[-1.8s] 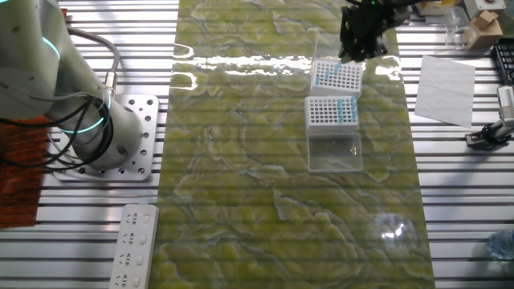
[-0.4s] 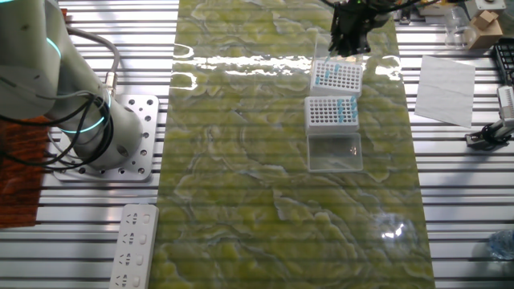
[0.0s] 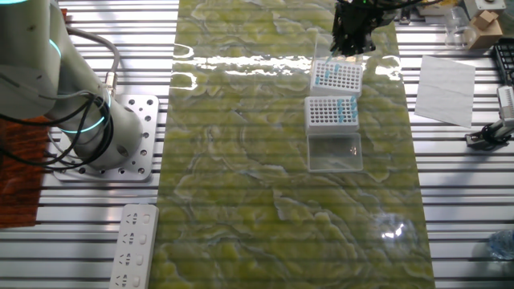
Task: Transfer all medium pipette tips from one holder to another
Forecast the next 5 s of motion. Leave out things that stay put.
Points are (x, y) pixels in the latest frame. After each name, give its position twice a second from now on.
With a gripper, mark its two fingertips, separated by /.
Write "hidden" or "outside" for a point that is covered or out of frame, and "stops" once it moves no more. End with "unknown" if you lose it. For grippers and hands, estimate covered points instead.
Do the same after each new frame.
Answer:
blue pipette tip: (329, 59) (324, 59) (321, 59) (321, 59) (320, 61) (319, 63) stops
gripper: (333, 53)/(334, 55) (327, 53)/(328, 55) (328, 51)/(329, 53) (327, 51)/(328, 53) (324, 54)/(325, 56) (323, 55)/(324, 57) (322, 54)/(329, 67) (339, 71)/(349, 83) (351, 82)/(362, 94) (348, 87)/(361, 97) (347, 92)/(360, 101)

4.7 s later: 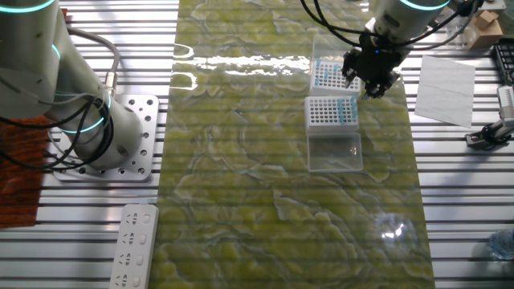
blue pipette tip: (353, 100) (352, 100) (351, 100) (350, 98) (350, 87) (350, 76) (349, 69) (343, 71) (337, 73) stops
gripper: (348, 89)/(361, 99) (346, 94)/(357, 101) (347, 97)/(354, 101) (350, 98)/(352, 99) (355, 92)/(357, 94) (357, 74)/(359, 76) (348, 65)/(350, 66) (340, 68)/(341, 69) stops

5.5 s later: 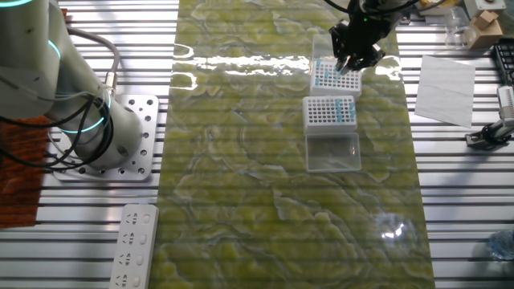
blue pipette tip: (338, 103) (338, 103) (338, 103) (338, 103) (338, 103) (338, 103) (337, 103) (336, 104) (338, 100) (341, 90) (344, 78)
gripper: (340, 72)/(341, 73) (338, 73)/(339, 74) (332, 74)/(346, 83) (330, 85)/(345, 92) (328, 92)/(343, 98) (327, 97)/(343, 103) (329, 100)/(341, 104) (334, 102)/(336, 103) (341, 95)/(343, 96) (343, 83)/(346, 84) (347, 70)/(349, 71)

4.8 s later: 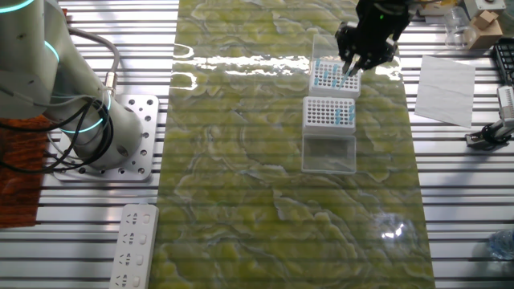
blue pipette tip: (343, 80) (345, 75) (346, 70) (347, 68) (346, 67) (346, 67) (346, 68) (345, 69) (344, 71) stops
gripper: (347, 73)/(349, 74) (348, 66)/(351, 67) (349, 62)/(352, 64) (349, 61)/(351, 62) (348, 62)/(350, 63) (348, 62)/(350, 63) (347, 62)/(349, 64) (348, 63)/(350, 64) (347, 65)/(349, 66) (340, 69)/(348, 72) (341, 75)/(349, 78)

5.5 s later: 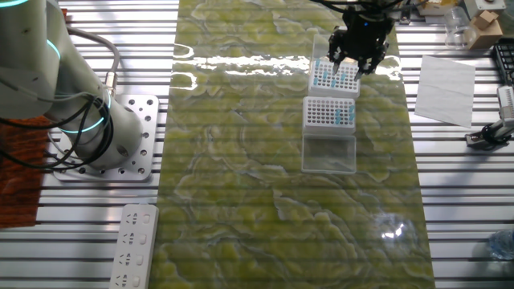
blue pipette tip: (352, 110) (352, 110) (352, 110) (352, 110) (352, 110) (352, 110) (352, 110) (352, 110) (353, 108) (353, 106) (356, 100)
gripper: (341, 75)/(350, 78) (341, 74)/(349, 78) (341, 74)/(349, 78) (329, 80)/(344, 86) (350, 91)/(358, 94) (356, 98)/(364, 101) (349, 105)/(357, 107) (346, 106)/(354, 108) (345, 106)/(353, 109) (352, 103)/(354, 104) (357, 96)/(359, 97)

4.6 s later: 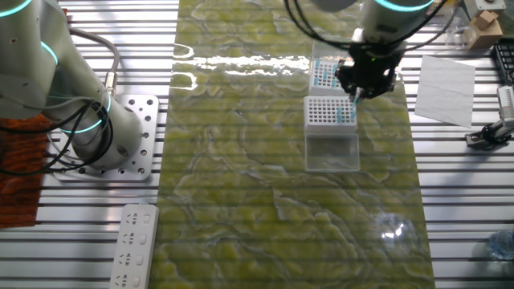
blue pipette tip: (353, 106) (356, 98) (359, 90) (361, 83) (358, 79) (357, 79) (354, 77) (354, 79) (353, 81) hidden hidden
gripper: (353, 101)/(356, 102) (357, 94)/(359, 95) (362, 82)/(364, 83) (363, 76)/(365, 77) (360, 75)/(362, 76) (359, 74)/(361, 75) (356, 72)/(358, 73) (354, 75)/(356, 76) (356, 79)/(358, 79) (353, 90)/(361, 92) (344, 100)/(352, 101)

